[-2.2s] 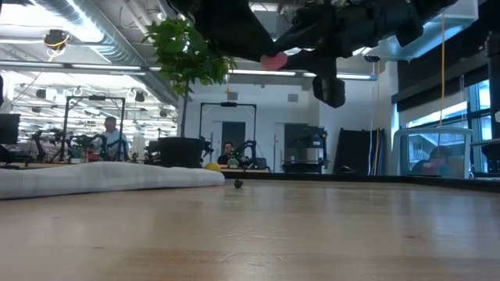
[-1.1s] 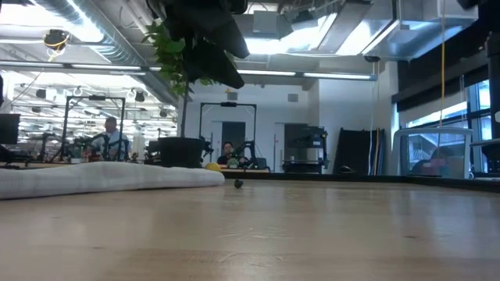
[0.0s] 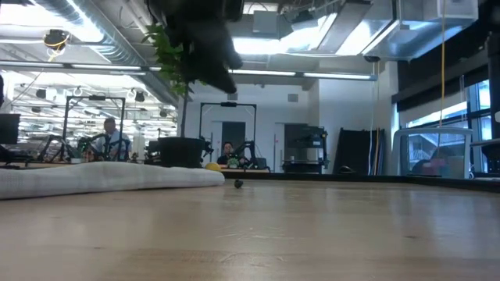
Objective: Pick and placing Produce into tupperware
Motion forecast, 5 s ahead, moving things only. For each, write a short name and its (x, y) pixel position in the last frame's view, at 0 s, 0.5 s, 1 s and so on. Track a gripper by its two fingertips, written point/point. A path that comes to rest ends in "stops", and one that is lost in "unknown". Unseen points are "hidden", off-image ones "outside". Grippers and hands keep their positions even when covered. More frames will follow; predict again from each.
robot's left gripper: (234, 91)/(237, 68) (163, 32)/outside outside outside outside outside outside outside outside outside (208, 47)/(209, 42)
robot's right gripper: outside (364, 32)/(368, 51) (304, 68)/(313, 84) (284, 78)/(293, 97) (281, 72)/(290, 93) (278, 67)/(287, 89) (277, 66)/(286, 89) (277, 66)/(286, 89) (279, 63)/(287, 88) (278, 50)/(290, 83) outside/(257, 38)

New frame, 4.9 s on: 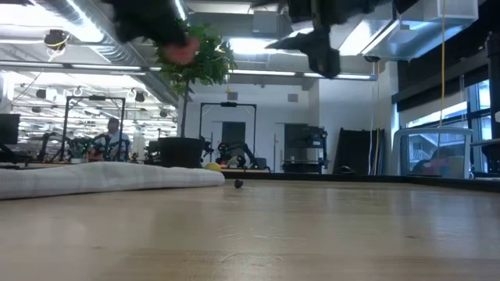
pink toy fruit: (181, 50) (246, 35) (249, 34) (252, 34) (253, 34) (255, 34) (253, 34) hidden hidden hidden hidden
robot's left gripper: (181, 53)/(182, 49) (247, 38)/(249, 35) (255, 30)/(256, 28) (255, 37)/(256, 34) (255, 36)/(257, 34) (256, 35)/(258, 32) (255, 37)/(257, 35) (252, 38)/(253, 33) (246, 51)/(247, 46) (249, 65)/(251, 53) (268, 59)/(268, 43)
robot's right gripper: (254, 11)/(263, 50) (246, 5)/(255, 42) (246, 19)/(252, 42) (248, 23)/(251, 38) (247, 19)/(253, 43) (250, 23)/(256, 48) (251, 29)/(254, 42) (264, 44)/(265, 52) (385, 79)/(387, 85) outside outside

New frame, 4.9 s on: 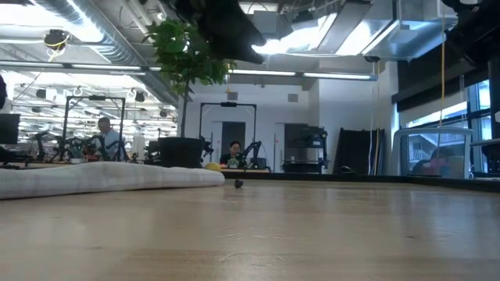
white folded towel: (105, 179) (105, 179) (105, 179) (105, 179) (104, 179) (95, 179) (80, 180) (69, 180) stops
robot's left gripper: (262, 62)/(263, 47) (276, 70)/(275, 53) (252, 105)/(253, 89) (230, 135)/(235, 127) (198, 172)/(200, 172) (169, 186)/(172, 190) (149, 184)/(155, 189) (133, 173)/(137, 177) (146, 160)/(150, 161) (212, 110)/(212, 106) (216, 115)/(216, 105)
robot's right gripper: outside outside (439, 32)/(459, 54) (341, 37)/(358, 56) (295, 91)/(312, 102) (292, 101)/(312, 113) stops

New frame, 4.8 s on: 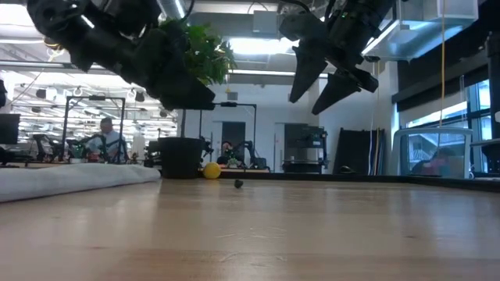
small dark berry: (238, 183) (238, 183) (238, 183) (241, 184) (243, 184) (249, 184) (253, 184) (253, 184) (253, 184) hidden hidden
robot's left gripper: (215, 108)/(214, 100) (221, 136)/(220, 132) (242, 165)/(243, 165) (237, 186)/(239, 188) (237, 185)/(238, 187) (246, 189)/(247, 191) (248, 188)/(250, 190) (244, 194)/(246, 197) (246, 189)/(249, 192) (257, 182)/(260, 183) (253, 195)/(255, 197)

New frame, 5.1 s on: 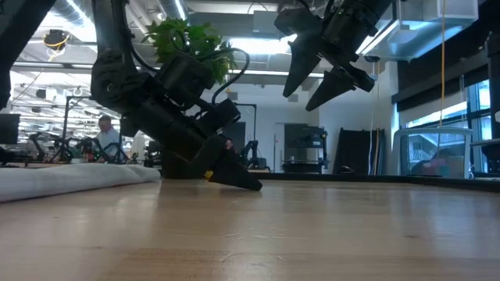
robot's left gripper: (252, 197)/(253, 199) (255, 194)/(256, 194) (297, 116)/(298, 115) outside outside outside outside outside outside (282, 68)/(286, 60) (248, 100)/(253, 101)
robot's right gripper: (285, 96)/(306, 109) (286, 95)/(307, 108) (309, 18)/(324, 37) (335, 5)/(347, 24) (341, 16)/(354, 33) (346, 21)/(359, 37) (348, 22)/(360, 37) (348, 22)/(360, 38) (347, 22)/(360, 37) (332, 17)/(346, 32) (314, 45)/(331, 53)

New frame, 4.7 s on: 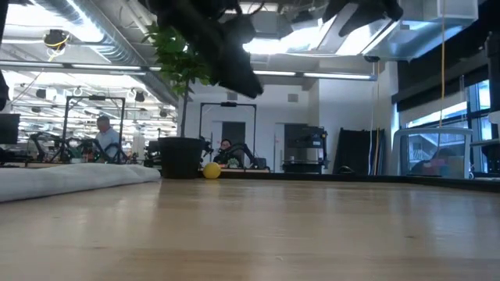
robot's left gripper: (256, 97)/(262, 93) (249, 100)/(255, 101) (244, 103)/(249, 105) (232, 122)/(238, 128) (244, 126)/(249, 137) (225, 142)/(220, 151) (223, 146)/(214, 152) (226, 151)/(215, 156) (221, 167)/(209, 171) (215, 169)/(206, 176) (215, 170)/(207, 178)
robot's right gripper: (324, 23)/(339, 35) (318, 52)/(334, 59) (319, 52)/(335, 59) (330, 65)/(347, 69) (350, 70)/(366, 74) (340, 63)/(355, 69) (338, 61)/(353, 69) stops

